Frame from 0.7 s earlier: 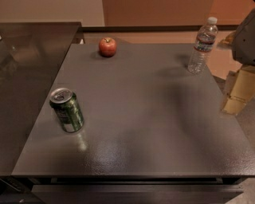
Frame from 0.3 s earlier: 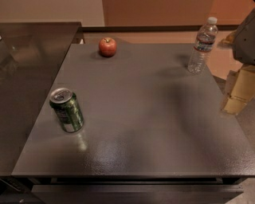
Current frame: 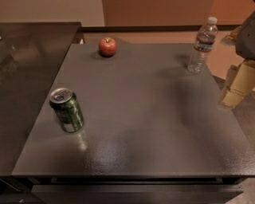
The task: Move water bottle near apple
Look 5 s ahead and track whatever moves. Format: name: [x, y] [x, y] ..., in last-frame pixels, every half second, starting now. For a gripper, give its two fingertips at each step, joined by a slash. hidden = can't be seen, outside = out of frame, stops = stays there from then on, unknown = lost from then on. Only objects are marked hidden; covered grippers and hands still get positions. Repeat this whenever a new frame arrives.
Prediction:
clear plastic water bottle: [203, 47] [203, 47] [203, 47] [203, 47] [203, 47] [203, 47] [203, 47] [202, 46] [198, 44] [189, 42] [173, 41]
robot gripper: [223, 108]/[221, 42] [217, 95]/[227, 37] [214, 84]/[231, 33] [212, 74]/[234, 30] [210, 65]/[235, 29] [204, 62]/[226, 33] [199, 63]/[218, 36] [195, 60]/[208, 41] [193, 55]/[200, 45] [186, 52]/[191, 43] [170, 50]/[176, 42]

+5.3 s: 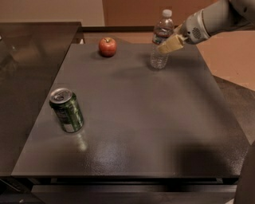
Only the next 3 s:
clear plastic water bottle: [162, 41] [150, 40] [137, 39] [130, 38] [126, 37] stops
robot gripper: [159, 49]/[166, 41] [147, 49]/[153, 40] [135, 48]/[140, 40] [128, 47]/[133, 39] [125, 47]/[129, 39] [123, 47]/[128, 38] [123, 47]/[128, 38]

